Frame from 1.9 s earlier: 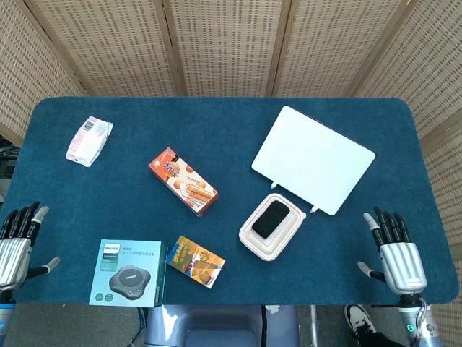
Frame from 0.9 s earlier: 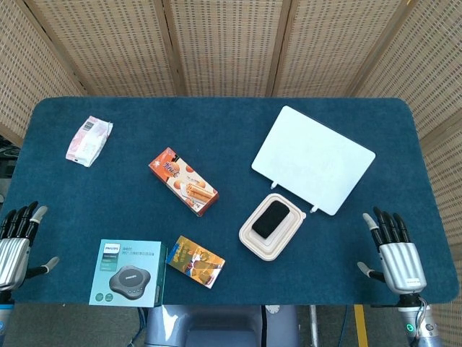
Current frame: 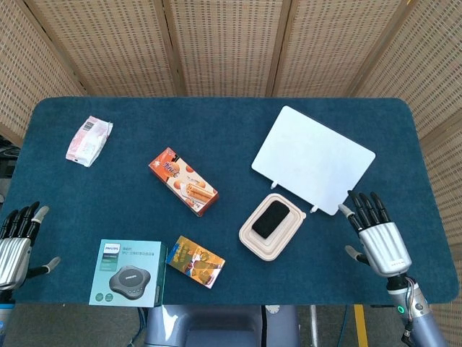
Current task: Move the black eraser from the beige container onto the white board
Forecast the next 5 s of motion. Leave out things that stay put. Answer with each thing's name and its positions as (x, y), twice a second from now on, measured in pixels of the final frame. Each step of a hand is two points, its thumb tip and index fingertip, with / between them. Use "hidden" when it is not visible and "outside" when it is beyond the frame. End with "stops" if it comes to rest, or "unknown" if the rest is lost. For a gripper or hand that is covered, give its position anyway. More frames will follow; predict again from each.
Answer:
right robot hand: (346, 247)/(340, 205) (315, 248)/(298, 210) (292, 241)/(276, 208) (286, 234)/(271, 210) (280, 228)/(263, 208) (277, 225)/(258, 205) (276, 225)/(258, 206) (276, 226)/(257, 208) (274, 228)/(256, 213) stops

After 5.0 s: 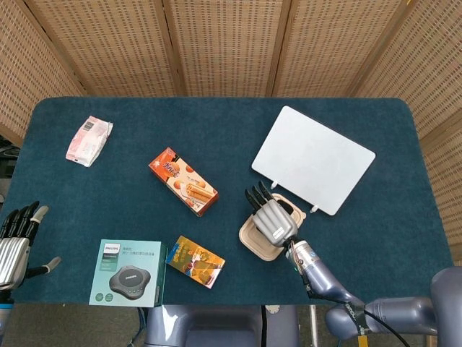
black eraser: (274, 218) (284, 202) (299, 191) (309, 183) (315, 175) (323, 167) (326, 163) (327, 163) (330, 163) stops
right robot hand: (275, 228)/(259, 215) (284, 214)/(268, 200) (298, 203)/(287, 186) (308, 194)/(299, 176) (315, 186)/(305, 168) (322, 179)/(311, 161) stops

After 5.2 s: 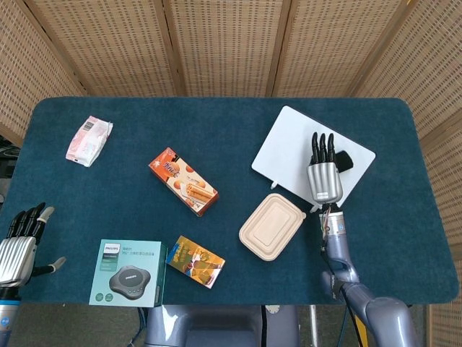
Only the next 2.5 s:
right robot hand: (325, 179)/(315, 161) (325, 179)/(315, 161) (326, 179)/(315, 160) (326, 179)/(313, 157) (323, 182)/(309, 150) (331, 192)/(317, 152)

